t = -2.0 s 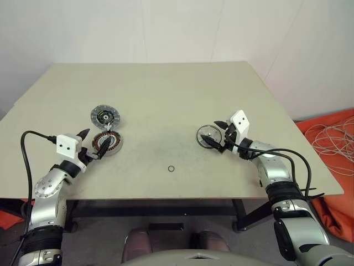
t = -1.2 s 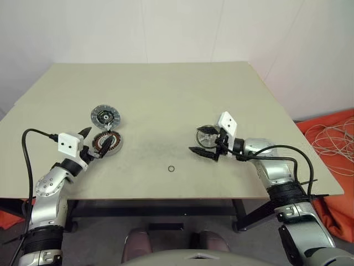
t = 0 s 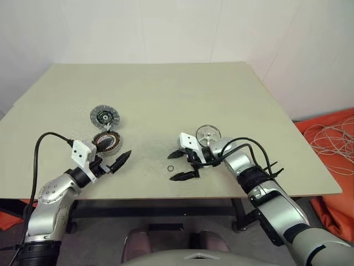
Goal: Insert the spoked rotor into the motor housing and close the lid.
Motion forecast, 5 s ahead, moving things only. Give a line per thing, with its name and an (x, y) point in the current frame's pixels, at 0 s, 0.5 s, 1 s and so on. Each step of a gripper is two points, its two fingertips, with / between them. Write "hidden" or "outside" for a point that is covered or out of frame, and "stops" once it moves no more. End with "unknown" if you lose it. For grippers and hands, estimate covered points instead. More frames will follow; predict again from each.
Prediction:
small metal ring: (171, 168) (173, 165) (185, 164) (203, 158) (209, 158) stops
grey round lid with circuit board: (106, 117) (106, 117) (106, 117) (106, 117) (106, 117) (106, 117) (106, 117) (106, 117) (107, 117) (120, 120) (123, 119)
left gripper: (112, 139)/(132, 150) (121, 150)/(135, 165) (123, 148)/(136, 165) (121, 149)/(132, 167) (117, 145)/(128, 164) (112, 138)/(122, 158) (107, 132)/(117, 154) (107, 136)/(111, 163) (111, 135)/(112, 163) (113, 135)/(110, 152) (114, 135)/(110, 152)
right gripper: (167, 158)/(169, 179) (171, 161)/(172, 168) (182, 160)/(183, 167) (202, 155)/(202, 161) (205, 150)/(204, 163) (200, 146)/(200, 163) (195, 142)/(196, 165) (194, 141)/(195, 165) stops

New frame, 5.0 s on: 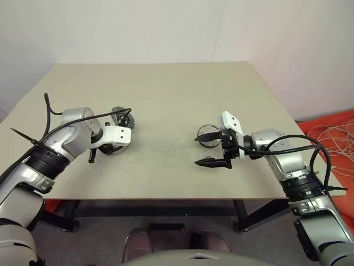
small metal ring: (209, 158) (212, 160) (213, 160) (212, 160) (212, 160) (211, 159) (210, 159) (210, 158) (208, 158) (192, 154) (171, 149)
motor housing with copper coils: (113, 142) (140, 142) (154, 145) (155, 149) (155, 149) (155, 149) (154, 149) stops
grey round lid with circuit board: (123, 119) (152, 120) (165, 121) (167, 124) (167, 125) (167, 125) (166, 125) (165, 125) stops
left gripper: (114, 135)/(110, 152) (142, 134)/(135, 151) (154, 137)/(151, 155) (156, 140)/(152, 163) (152, 137)/(148, 164) (138, 133)/(140, 156) (120, 132)/(129, 152) (106, 133)/(119, 149) (103, 141)/(116, 157) (100, 148)/(113, 163) (100, 147)/(114, 162)
right gripper: (194, 139)/(194, 162) (196, 141)/(196, 163) (199, 142)/(199, 165) (199, 142)/(199, 165) (199, 141)/(198, 164) (201, 142)/(199, 163) (207, 145)/(203, 166) (211, 150)/(206, 170) (208, 154)/(206, 161) (191, 151)/(190, 157) (169, 147)/(169, 151)

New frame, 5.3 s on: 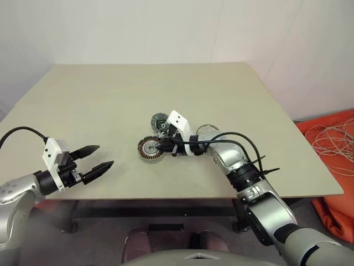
small metal ring: (158, 146) (151, 147) stops
right gripper: (157, 144)/(156, 147) (151, 145)/(150, 148) (149, 146)/(148, 149) (145, 142)/(142, 153) (143, 138)/(138, 150) (141, 138)/(139, 142) (147, 143)/(147, 146) (144, 137)/(144, 139) (144, 139)/(144, 141) (145, 143)/(145, 146) (146, 145)/(145, 147)

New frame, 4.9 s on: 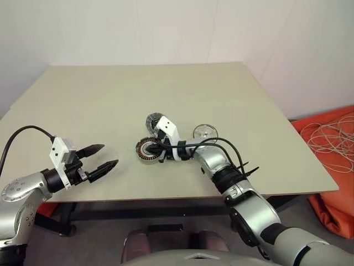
right gripper: (146, 147)/(145, 150) (145, 143)/(144, 145) (143, 141)/(143, 144) (143, 138)/(142, 141) (144, 141)/(143, 143) (142, 134)/(142, 136) (145, 138)/(144, 140) (147, 142)/(147, 144) (145, 144)/(144, 146) (143, 143)/(143, 145) (145, 138)/(145, 140)

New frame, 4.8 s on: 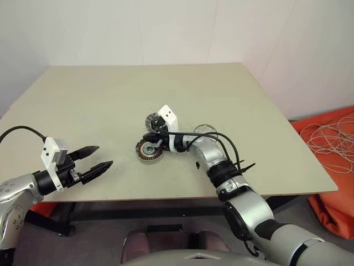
right gripper: (143, 136)/(143, 138) (148, 142)/(148, 144) (142, 135)/(142, 137) (147, 146)/(147, 149) (141, 139)/(141, 141) (147, 146)/(147, 149) (147, 147)/(147, 149) (147, 141)/(147, 143) (142, 134)/(142, 136) (147, 146)/(146, 148) (174, 145)/(173, 146)

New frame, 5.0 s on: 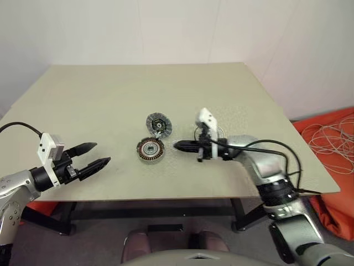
silver spoked rotor: (206, 136) (207, 136) (208, 136) (207, 136) (206, 136) (206, 136) (206, 136) (172, 140) (149, 142) stops
right gripper: (174, 145)/(173, 146) (215, 131)/(216, 132) (216, 135)/(216, 137) (214, 135)/(215, 137) (211, 134)/(212, 137) (205, 134)/(208, 138) (210, 138)/(211, 141) (180, 142)/(181, 146) (154, 141)/(156, 145) (149, 144)/(152, 147) (152, 142)/(154, 146)

